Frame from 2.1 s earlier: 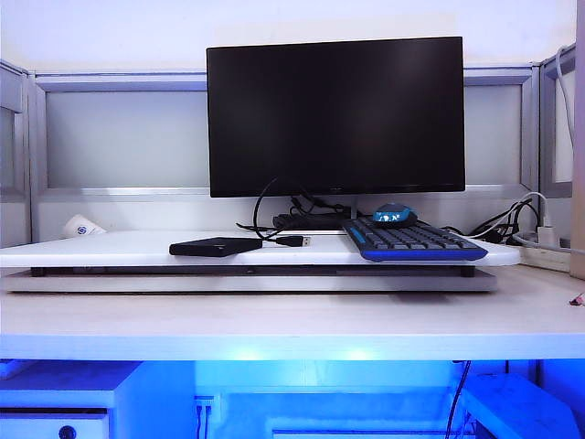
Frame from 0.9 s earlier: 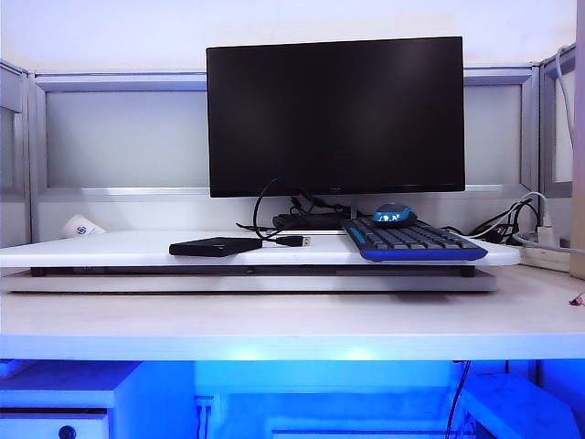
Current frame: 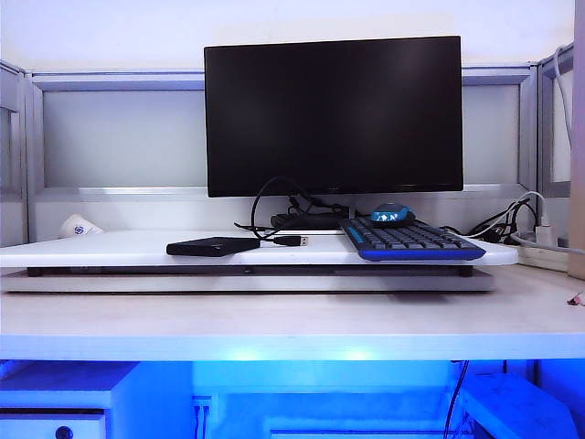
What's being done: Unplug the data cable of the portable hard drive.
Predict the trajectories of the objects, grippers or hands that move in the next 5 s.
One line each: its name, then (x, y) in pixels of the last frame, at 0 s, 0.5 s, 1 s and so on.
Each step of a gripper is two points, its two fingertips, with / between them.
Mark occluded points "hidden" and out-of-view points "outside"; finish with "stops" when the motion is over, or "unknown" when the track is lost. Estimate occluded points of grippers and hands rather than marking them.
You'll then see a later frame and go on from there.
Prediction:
black portable hard drive: (215, 246) (215, 246) (215, 246) (215, 246) (215, 246) (215, 246) (215, 245) (219, 235) (230, 208) (239, 170) (242, 148)
black USB data cable: (280, 214) (280, 214) (280, 214) (280, 214) (280, 214) (280, 214) (280, 214) (283, 213) (302, 204) (331, 198) (335, 189)
robot's left gripper: outside outside (92, 100)/(105, 2) (136, 211)/(150, 130) (187, 249)/(198, 182) (221, 273)/(234, 215) (216, 258)/(222, 233) (222, 245)/(224, 238) (232, 220)/(233, 214) (240, 184)/(241, 178) (239, 144)/(239, 137)
robot's right gripper: outside outside outside (486, 16)/(532, 53) (370, 46)/(409, 81) (306, 67)/(345, 100) (307, 67)/(344, 99) (299, 51)/(336, 84) (269, 57)/(303, 92) (273, 82)/(307, 111) (286, 96)/(319, 125)

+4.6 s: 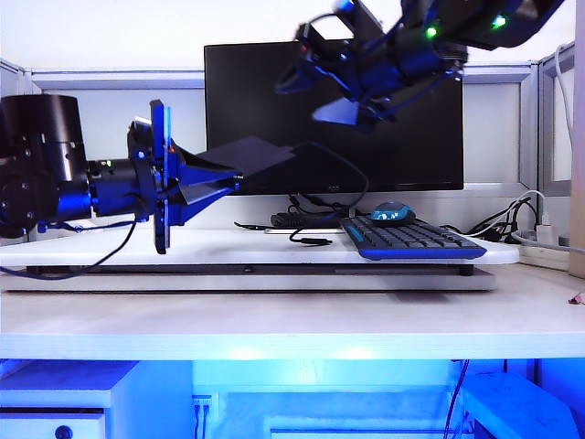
black portable hard drive: (239, 162) (243, 142) (246, 123) (245, 114) (243, 113) (274, 110) (264, 116) (239, 138) (206, 182) (195, 190) (181, 193)
black USB data cable: (335, 195) (335, 188) (336, 180) (338, 172) (339, 168) (371, 159) (403, 140) (407, 143) (364, 184) (347, 218) (332, 225)
robot's left gripper: (240, 179)/(241, 173) (240, 136)/(240, 129) (242, 136)/(242, 129) (245, 129)/(245, 122) (248, 128)/(248, 121) (253, 130)/(253, 122) (251, 128)/(250, 119) (223, 174)/(223, 168) (205, 191)/(206, 185) (197, 198)/(199, 193) (179, 202)/(181, 197)
robot's right gripper: (279, 85)/(313, 114) (283, 99)/(315, 128) (281, 88)/(309, 114) (289, 91)/(298, 100) (291, 85)/(293, 87) (313, 96)/(315, 98) (401, 97)/(403, 99) (390, 65)/(392, 66) (335, 130)/(337, 132) (326, 161)/(342, 176) (297, 154)/(315, 176)

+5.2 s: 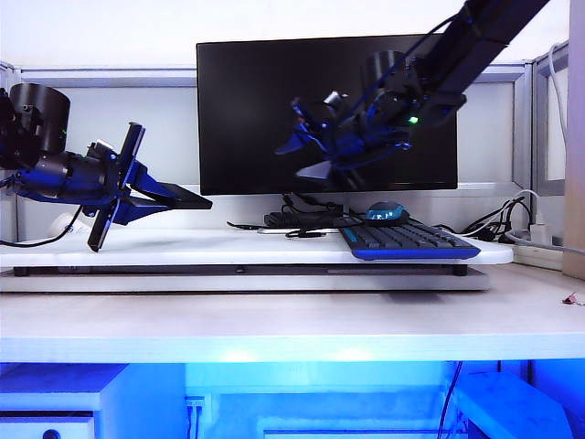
black portable hard drive: (175, 196) (186, 228) (192, 239) stops
robot's left gripper: (172, 208)/(175, 203) (154, 220)/(164, 208) (122, 237)/(163, 215) (119, 233)/(163, 221) (113, 163)/(156, 160) (82, 27)/(131, 24) outside outside outside stops
robot's right gripper: (279, 150)/(297, 173) (269, 143)/(287, 167) (265, 140)/(287, 168) (272, 137)/(310, 160) (304, 112)/(346, 119) (337, 44)/(380, 52) outside outside outside stops

